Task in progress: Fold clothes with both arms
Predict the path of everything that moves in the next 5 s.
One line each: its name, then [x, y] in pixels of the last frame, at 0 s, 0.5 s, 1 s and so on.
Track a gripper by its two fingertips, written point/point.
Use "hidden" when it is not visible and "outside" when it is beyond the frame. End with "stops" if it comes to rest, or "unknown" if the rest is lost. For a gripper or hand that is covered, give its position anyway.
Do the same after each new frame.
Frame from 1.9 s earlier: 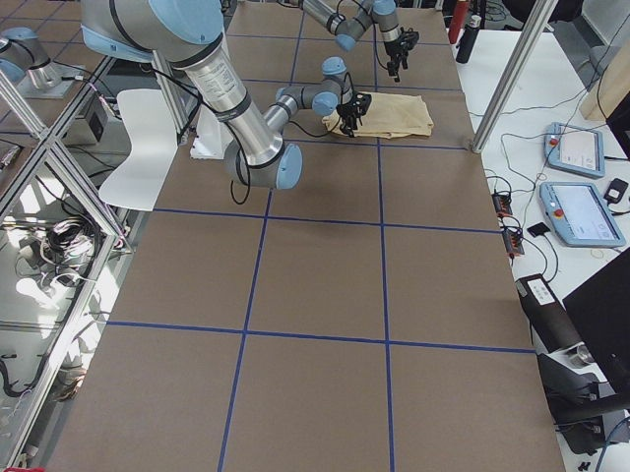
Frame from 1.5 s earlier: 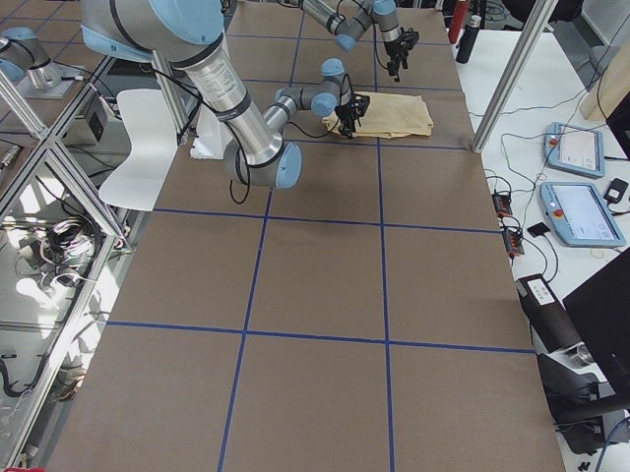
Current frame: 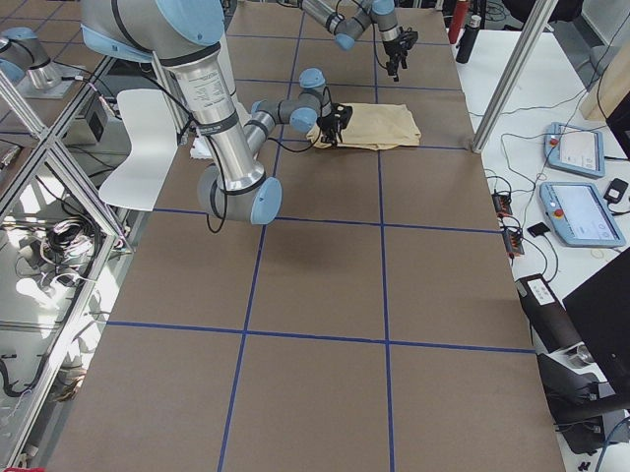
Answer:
pale yellow shirt: [365, 126] [358, 130] [351, 134] stops
robot's left gripper: [404, 70]/[396, 82] [402, 69]/[394, 81] [401, 68]/[393, 80] [400, 67]/[392, 79] [399, 68]/[391, 79] [399, 68]/[391, 80] [399, 68]/[391, 80] [399, 68]/[390, 80] [398, 68]/[390, 80] [378, 62]/[372, 71] [344, 78]/[341, 85]
robot's right gripper: [332, 145]/[332, 145] [315, 150]/[315, 150] [322, 139]/[318, 149] [338, 137]/[333, 149] [341, 143]/[337, 154] [341, 145]/[337, 155] [340, 149]/[337, 159] [339, 161]/[337, 170] [335, 162]/[333, 172] [331, 155]/[327, 170] [324, 158]/[319, 177]

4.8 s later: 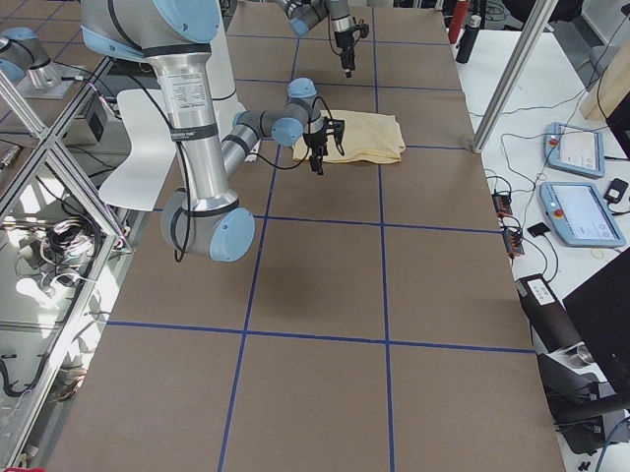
robot's left gripper: [354, 70]/[350, 77] [327, 92]/[325, 99] [317, 105]/[315, 111] [312, 110]/[311, 115] [309, 111]/[308, 116] stops
robot's right gripper: [325, 156]/[321, 174] [323, 160]/[318, 179] [322, 160]/[317, 179] [321, 159]/[317, 178] [321, 159]/[316, 178] [318, 155]/[314, 174] [315, 137]/[305, 154] [311, 134]/[297, 146] [306, 139]/[292, 149] [304, 140]/[290, 148] [299, 144]/[296, 146]

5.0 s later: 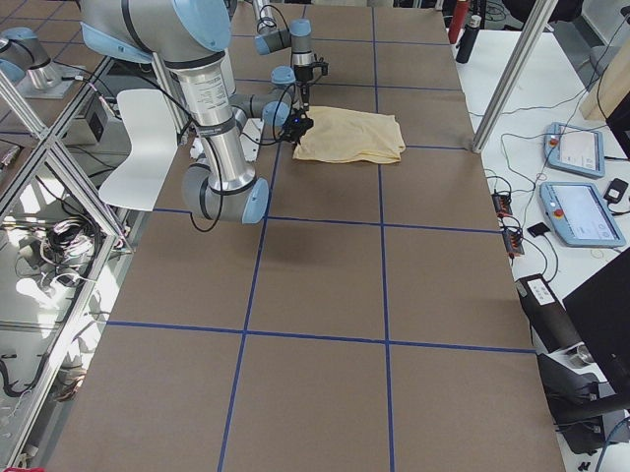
pale yellow shirt: [348, 136] [343, 134] [337, 132] [332, 134] [328, 137] [333, 137] [338, 137] stops
robot's left gripper: [306, 111]/[306, 112] [305, 110]/[305, 110] [292, 96]/[292, 96] [284, 86]/[284, 86] [313, 93]/[313, 93] [343, 94]/[343, 94] [356, 103]/[356, 103] [372, 88]/[369, 95] [379, 75]/[372, 84] stops
robot's right gripper: [299, 144]/[295, 146] [302, 140]/[302, 140] [284, 119]/[283, 119] [280, 115]/[279, 115] [314, 122]/[313, 123] [340, 124]/[339, 125] [356, 133]/[356, 133] [369, 124]/[360, 133] [353, 116]/[340, 130] [346, 116]/[337, 130] [358, 126]/[353, 140]

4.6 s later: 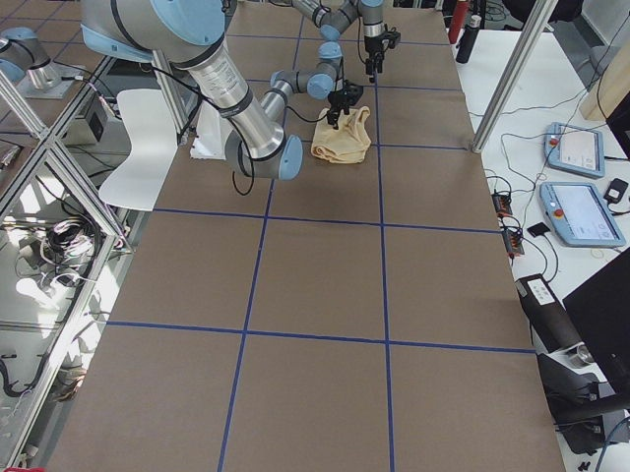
robot's left gripper: [379, 74]/[372, 83] [379, 74]/[372, 83] [379, 73]/[372, 83] [376, 66]/[369, 75] [383, 38]/[373, 48] [383, 2]/[373, 13] outside outside/[352, 0] outside stops
robot's right gripper: [347, 117]/[338, 131] [359, 127]/[355, 140] [377, 128]/[374, 142] [388, 131]/[386, 147] [386, 158]/[388, 177] [375, 216]/[382, 240] [336, 276]/[340, 308] [312, 298]/[311, 332] stops

